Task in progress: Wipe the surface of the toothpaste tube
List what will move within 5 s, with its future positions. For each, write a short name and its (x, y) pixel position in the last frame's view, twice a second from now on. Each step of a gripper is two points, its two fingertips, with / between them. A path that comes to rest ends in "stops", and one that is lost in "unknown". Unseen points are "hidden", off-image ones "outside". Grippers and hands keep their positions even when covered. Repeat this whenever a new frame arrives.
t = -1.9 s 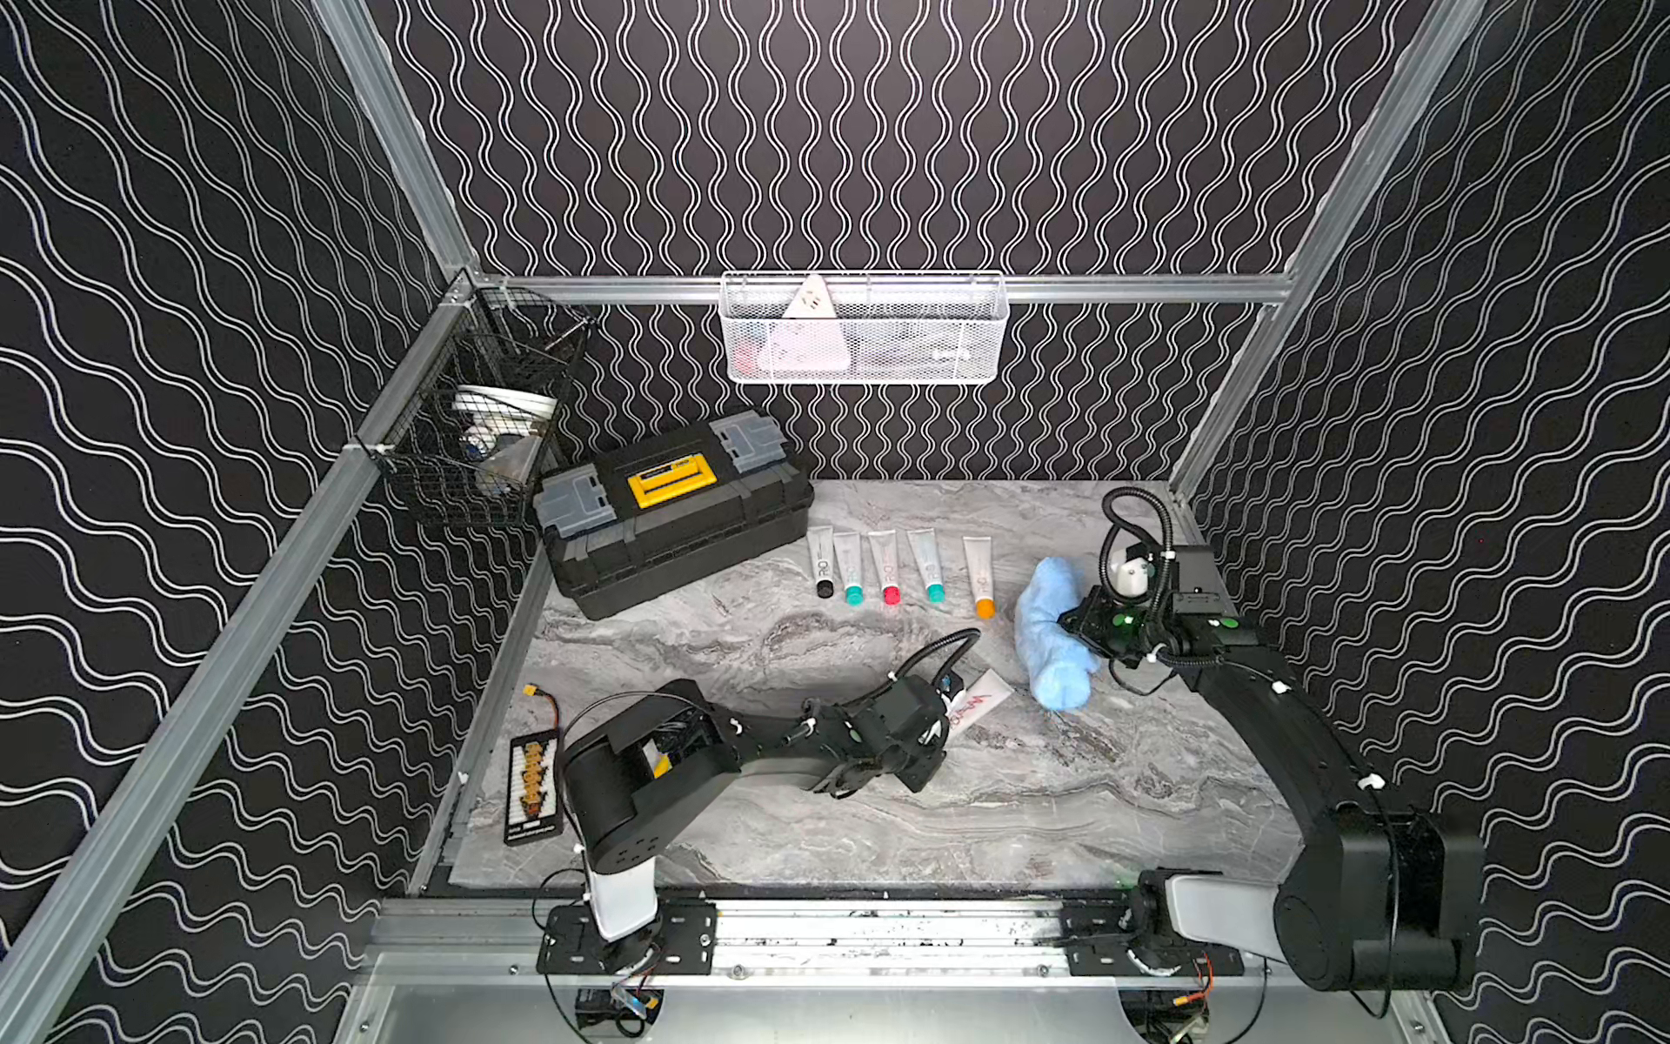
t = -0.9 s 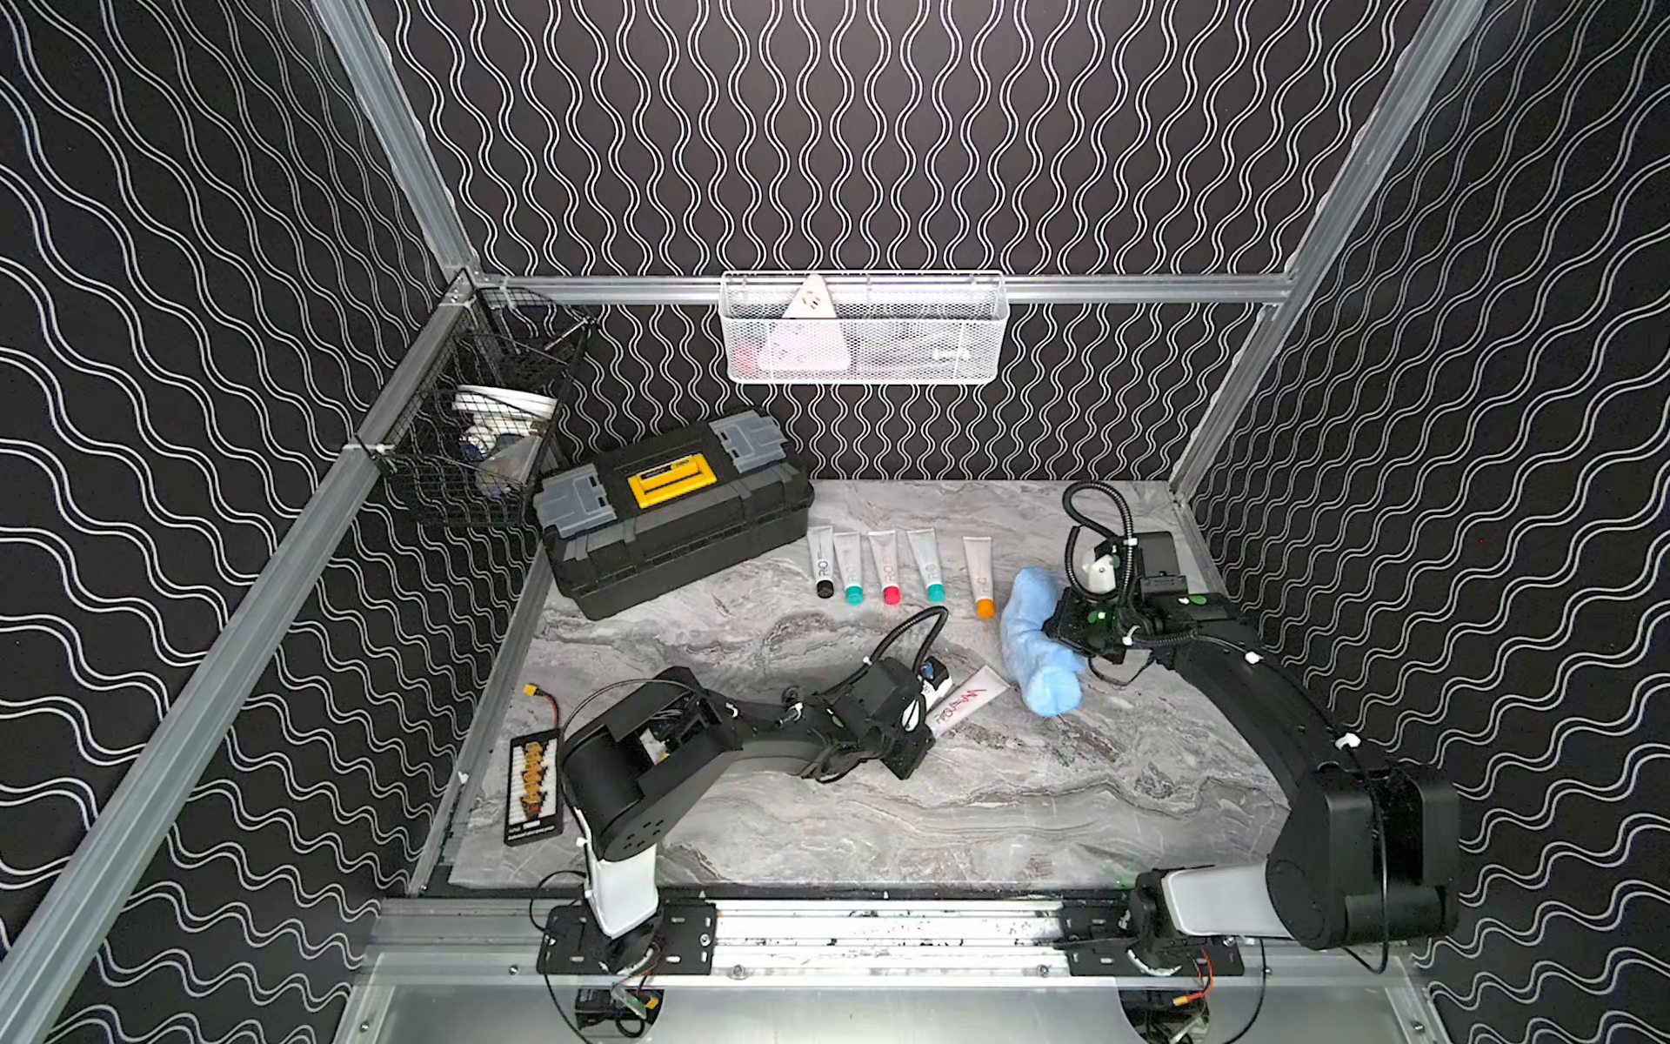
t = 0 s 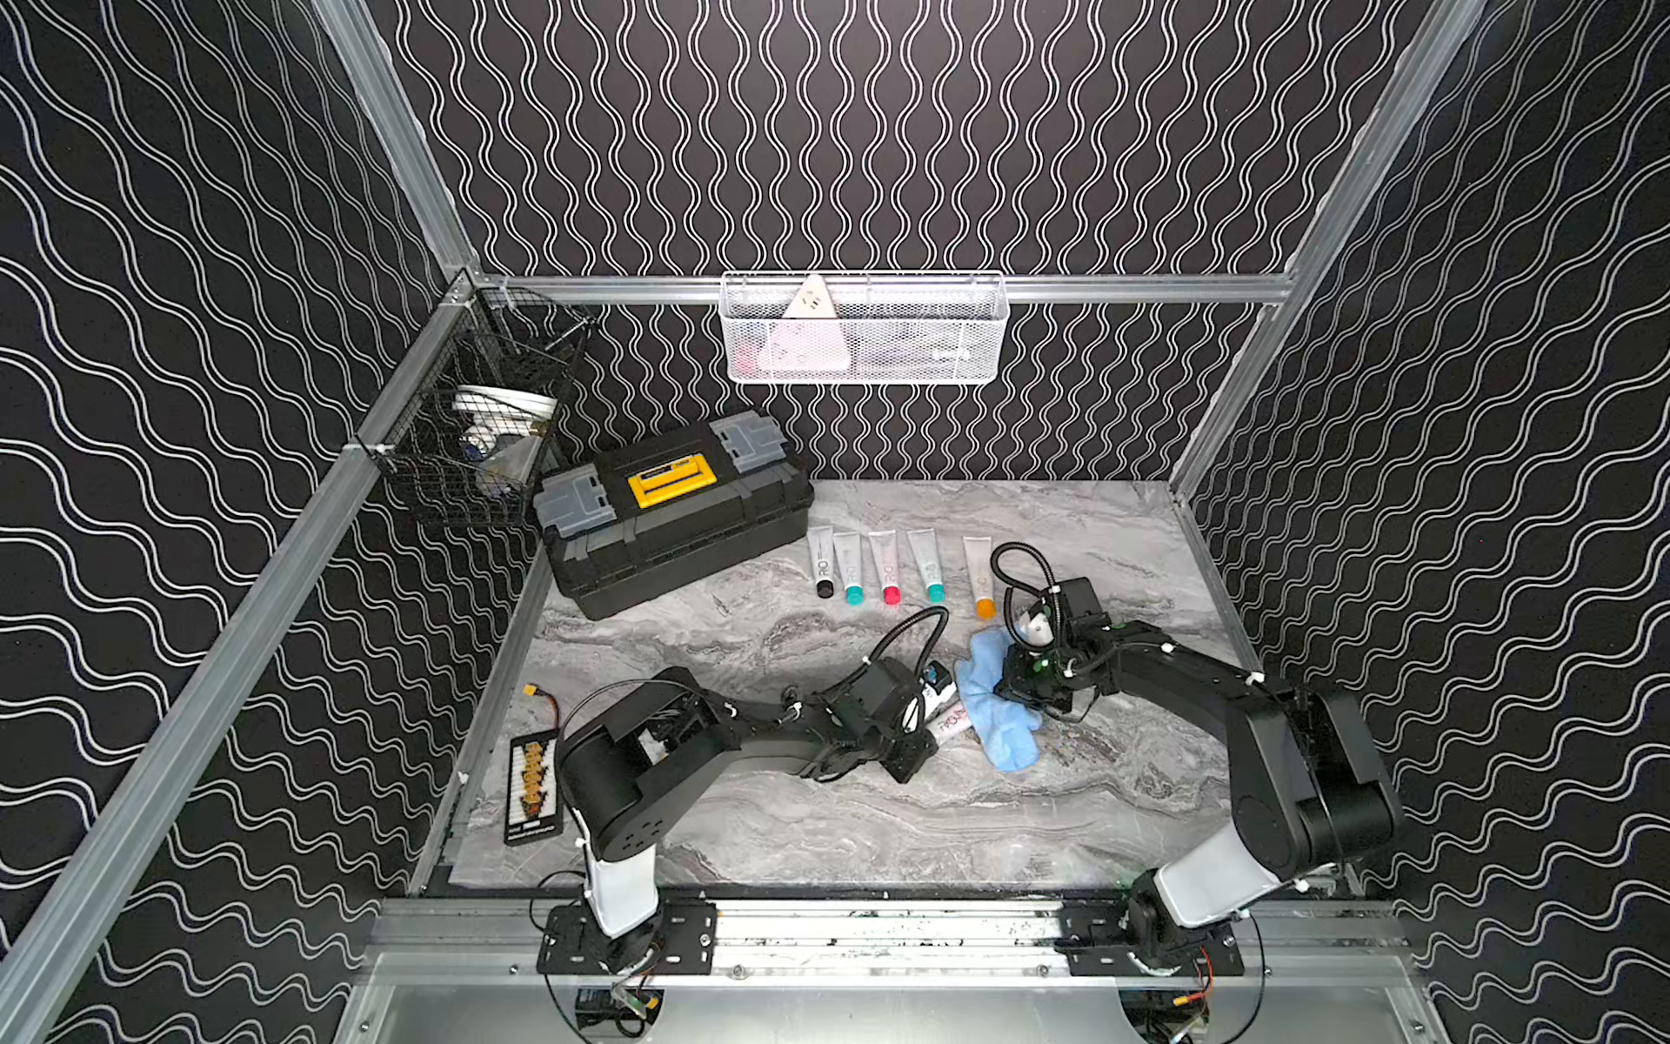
light blue cloth: (994, 699) (973, 699) (957, 707) (970, 703) (995, 694) (992, 697) (974, 702) (964, 707) (975, 706) (1008, 699) (983, 711)
robot's right gripper: (995, 692)/(997, 693) (967, 693)/(969, 694) (934, 722)/(936, 723) (960, 712)/(961, 713) (1002, 696)/(1004, 697) (1006, 702)/(1008, 703) (954, 712)/(955, 713) (941, 722)/(943, 722) (981, 706)/(982, 708) (1016, 699)/(1017, 700) (984, 703)/(986, 704)

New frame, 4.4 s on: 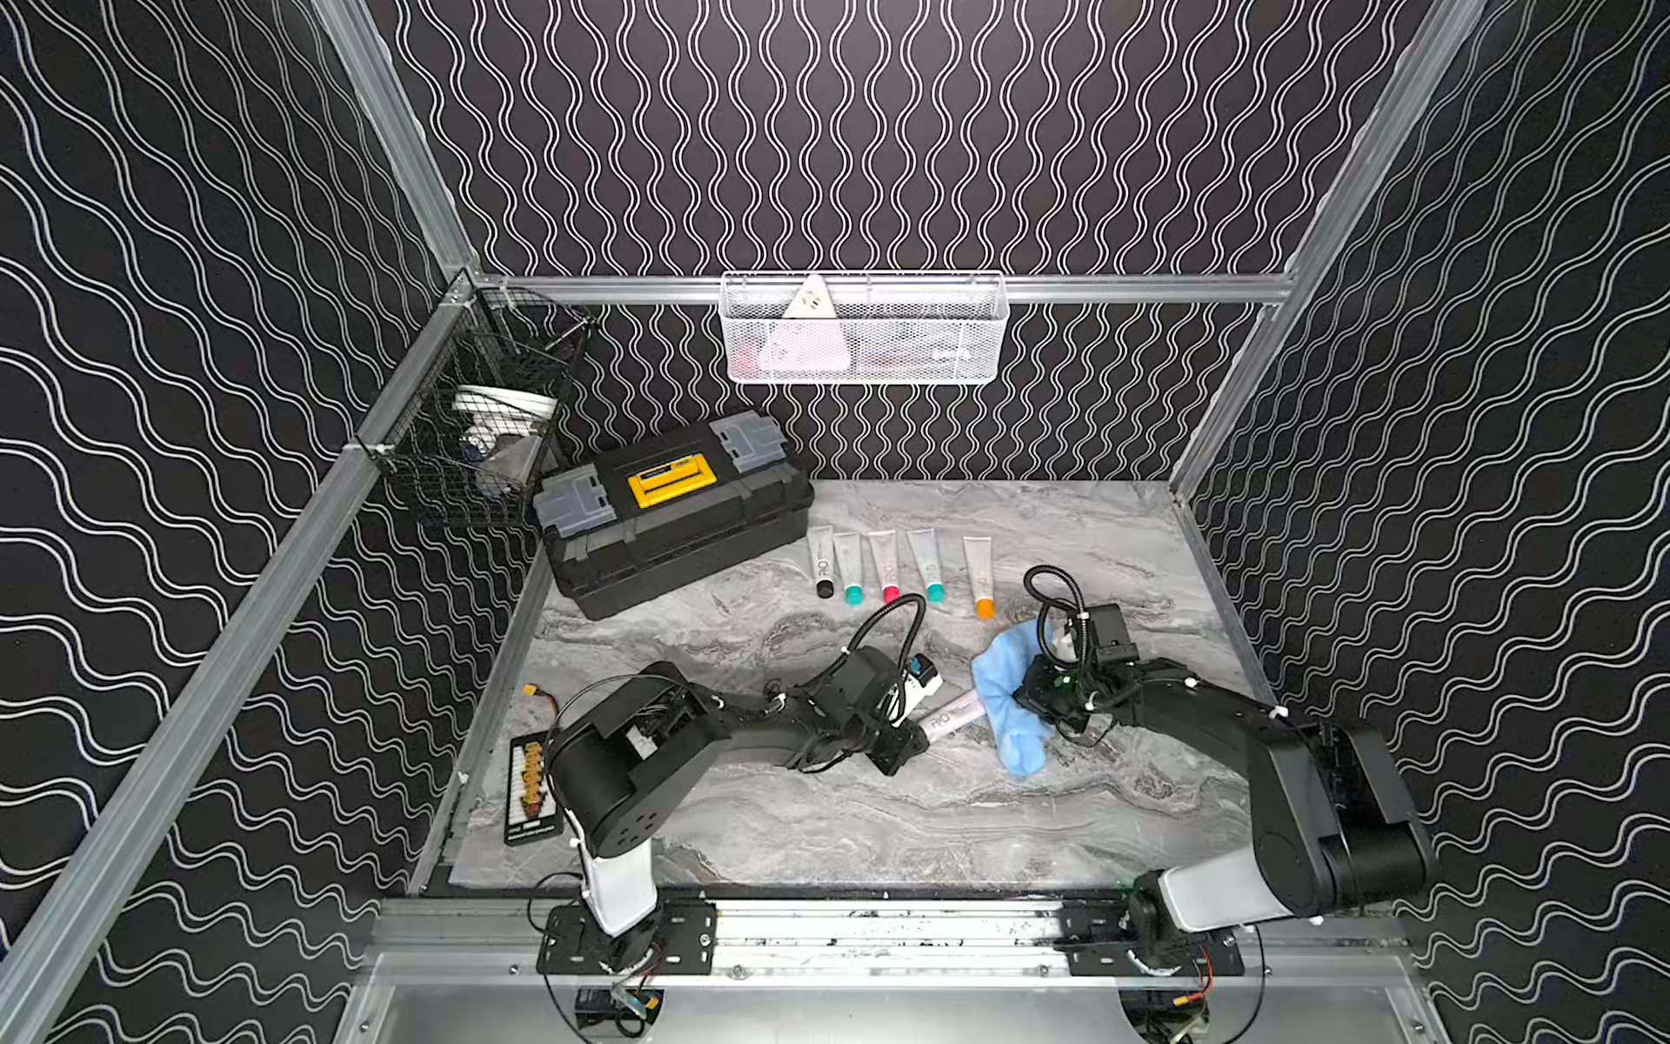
light blue cloth: (1010, 697) (993, 708) (953, 722) (949, 724) (970, 705) (997, 689) (999, 691) (980, 707) (950, 730) (956, 721) (1003, 696)
robot's right gripper: (1014, 697)/(1016, 699) (994, 701)/(996, 702) (938, 719)/(941, 720) (931, 721)/(932, 722) (967, 705)/(969, 706) (999, 689)/(1000, 690) (1011, 680)/(1013, 681) (970, 709)/(972, 710) (936, 731)/(937, 732) (951, 717)/(953, 718) (1006, 690)/(1008, 692)

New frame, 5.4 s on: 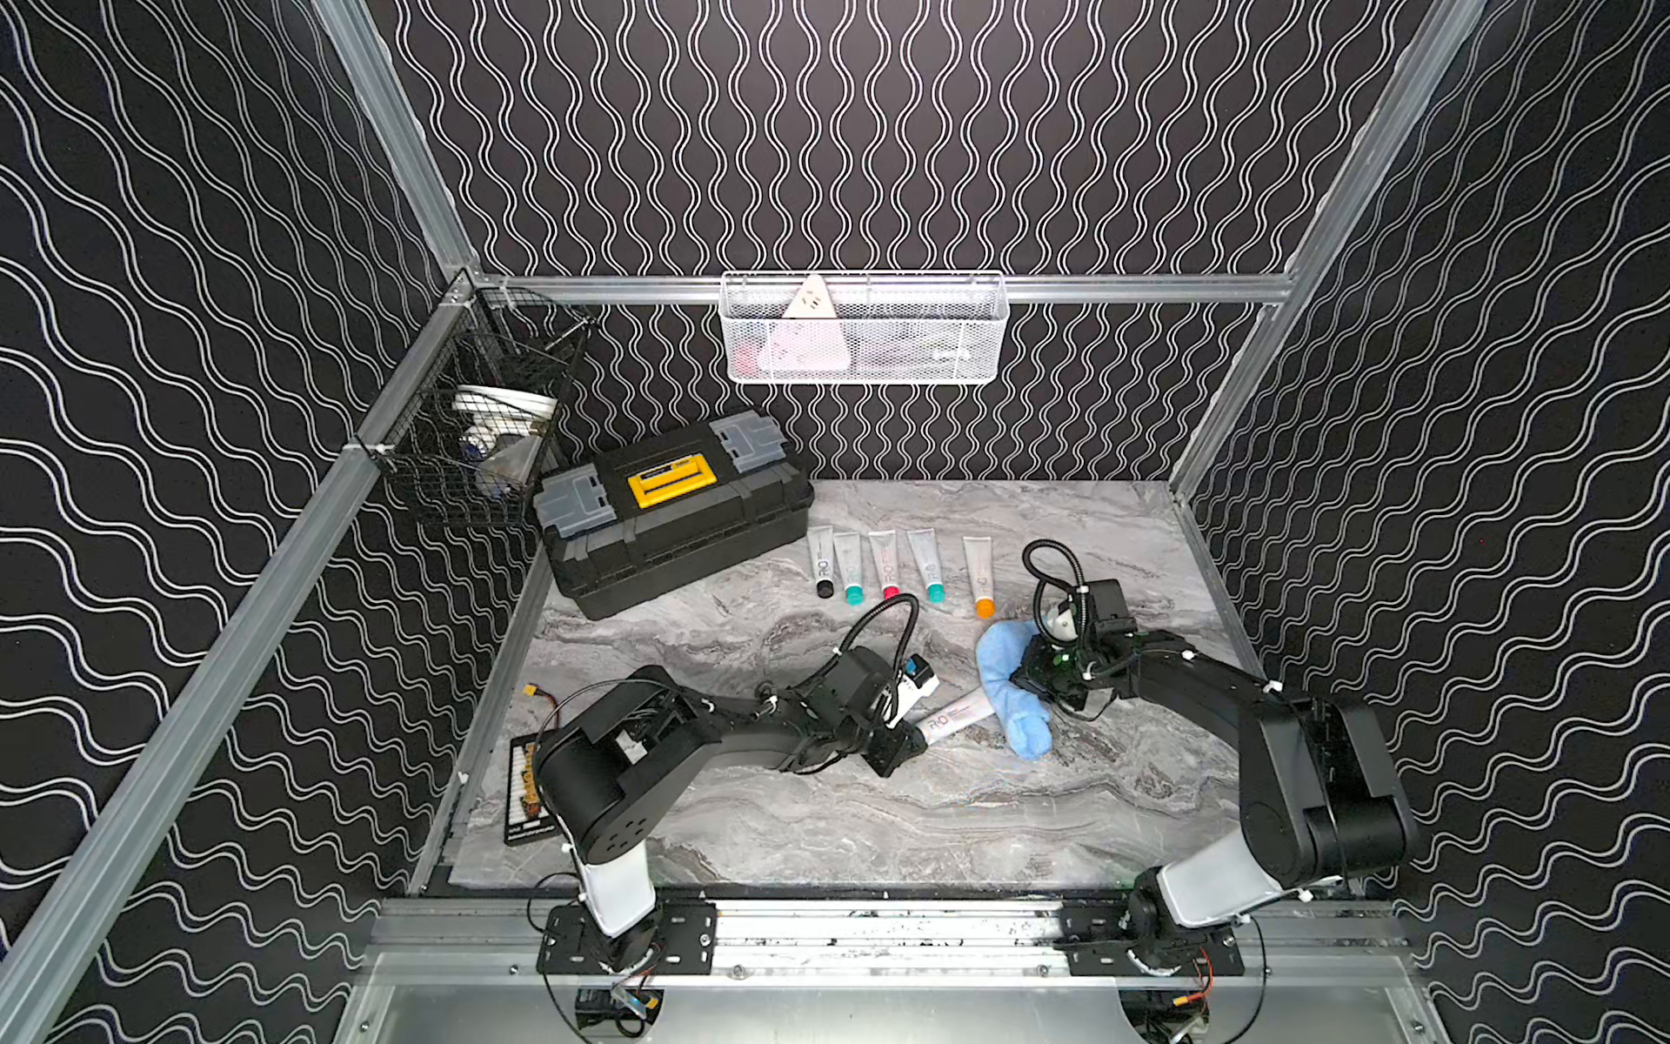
white toothpaste tube with dark cap: (955, 715) (952, 718) hidden hidden (950, 718) (950, 717) (952, 713) (989, 705) (1015, 668) (1026, 633) (1034, 607)
light blue cloth: (1010, 686) (986, 699) (950, 726) (948, 721) (991, 702) (1004, 690) (999, 684) (1031, 613) (1101, 559) (1194, 561) (1171, 566)
robot's left gripper: (914, 738)/(924, 749) (913, 737)/(924, 748) (911, 739)/(921, 750) (910, 739)/(921, 749) (911, 738)/(921, 748) (911, 738)/(921, 749) (915, 737)/(926, 747) (952, 729)/(964, 738) (982, 702)/(995, 708) (1002, 671)/(1016, 674) (1019, 648)/(1034, 649)
robot's right gripper: (1011, 679)/(1013, 680) (983, 695)/(985, 696) (936, 718)/(938, 719) (931, 715)/(933, 716) (987, 693)/(989, 694) (1001, 686)/(1003, 688) (997, 673)/(999, 675) (1041, 593)/(1043, 594) (1115, 538)/(1117, 540) (1204, 543)/(1206, 545) (1186, 548)/(1187, 550)

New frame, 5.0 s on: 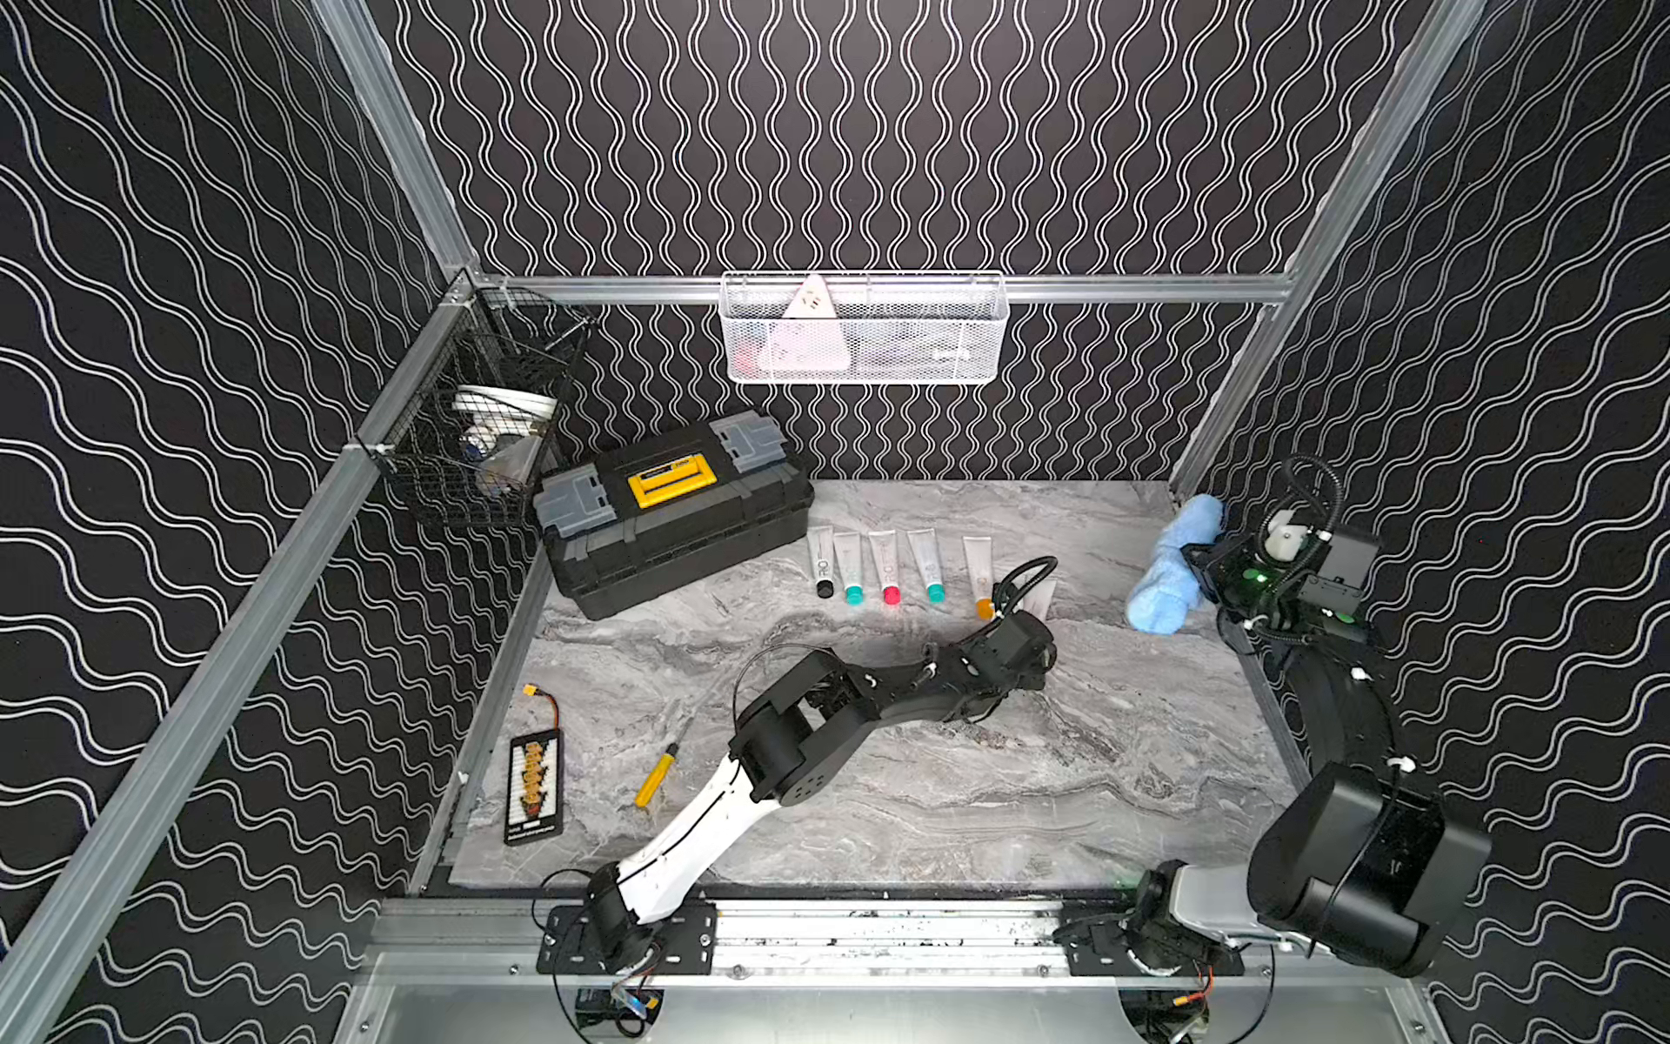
light blue cloth: (1172, 566) (1164, 566) (1158, 568) (1158, 567) (1157, 568) (1128, 573) (1027, 609) (935, 642) (926, 653) (924, 653) (922, 666)
robot's left gripper: (1019, 649)/(1034, 650) (1025, 630)/(1040, 630) (1021, 617)/(1036, 616) (1018, 616)/(1041, 615) (1034, 606)/(1064, 606) (1004, 563)/(1037, 564) (923, 561)/(960, 569) (864, 641)/(904, 652) (895, 665)/(924, 675) (906, 665)/(908, 666) (894, 683)/(896, 684)
robot's right gripper: (1187, 548)/(1188, 550) (1179, 549)/(1180, 551) (1175, 549)/(1175, 551) (1174, 549)/(1175, 550) (1174, 549)/(1175, 550) (1144, 544)/(1145, 546) (1015, 560)/(1017, 564) (930, 612)/(951, 629) (932, 639)/(955, 656) (943, 624)/(966, 639) (1017, 576)/(1042, 591)

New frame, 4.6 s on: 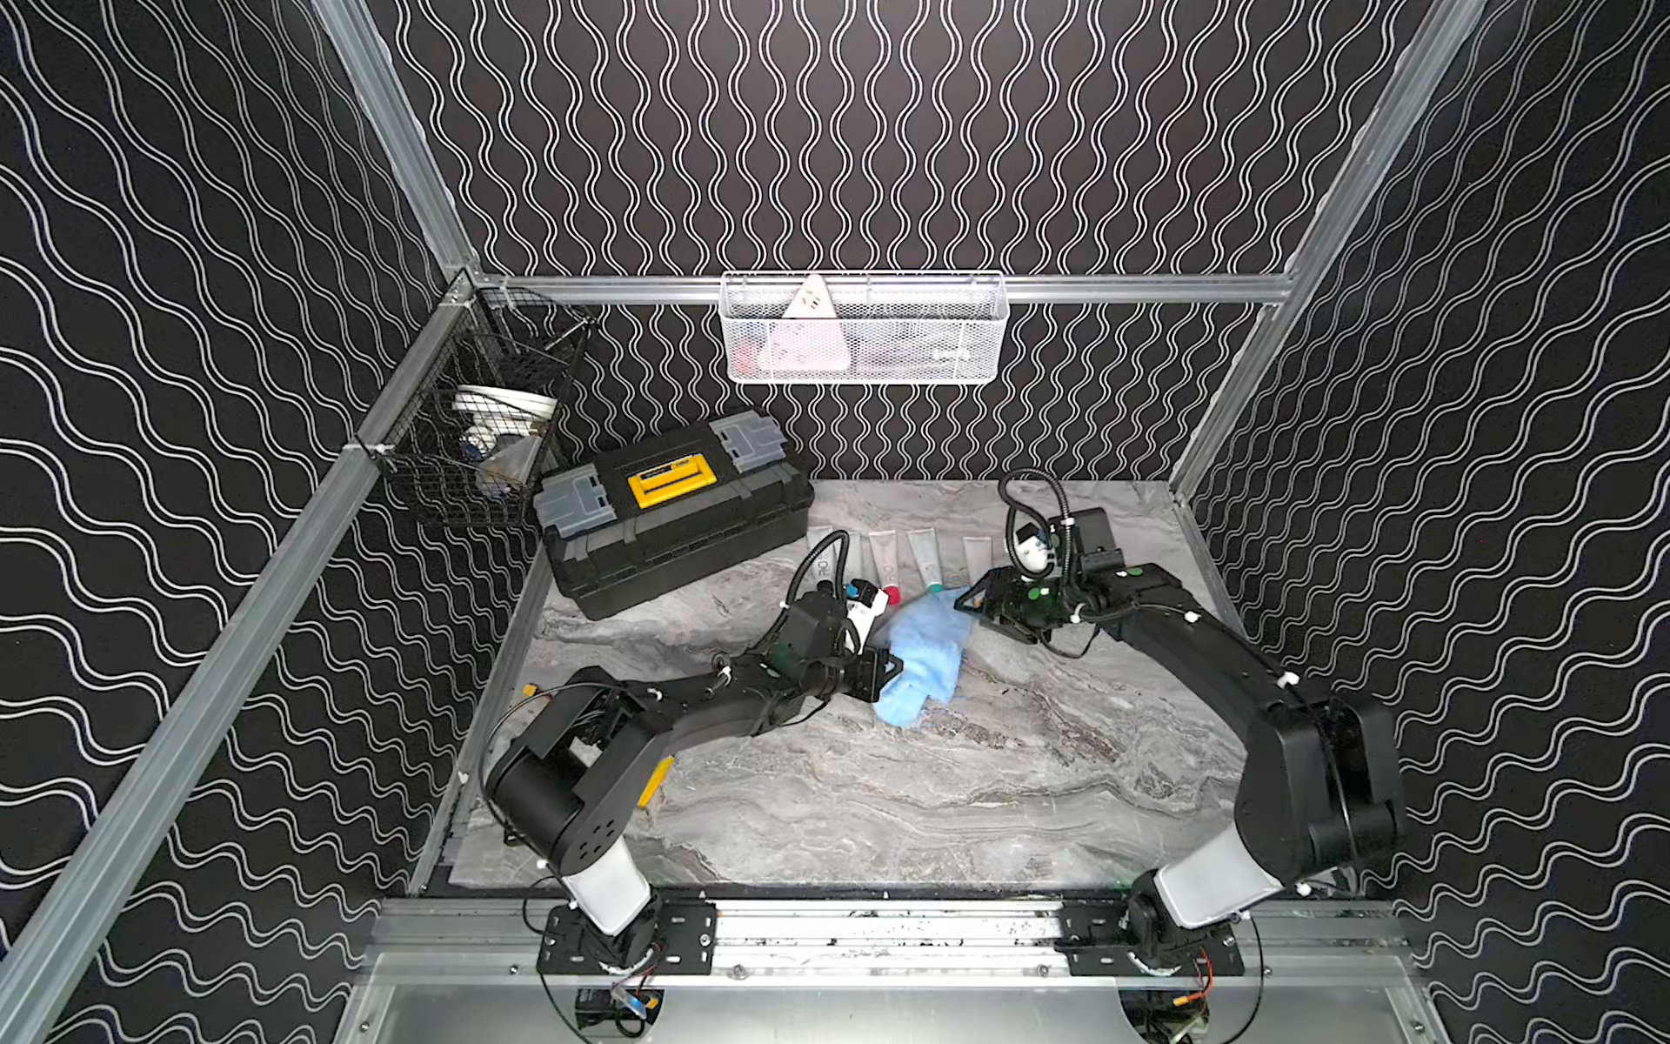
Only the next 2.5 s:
robot's left gripper: (899, 665)/(901, 666) (914, 689)/(916, 690) (853, 602)/(899, 616) (719, 578)/(780, 581) (645, 622)/(711, 618) (647, 633)/(712, 631)
robot's right gripper: (957, 605)/(980, 619) (1033, 569)/(1059, 586) (1078, 559)/(1119, 582) (1105, 605)/(1162, 639) (1118, 625)/(1176, 658) (1086, 627)/(1145, 646)

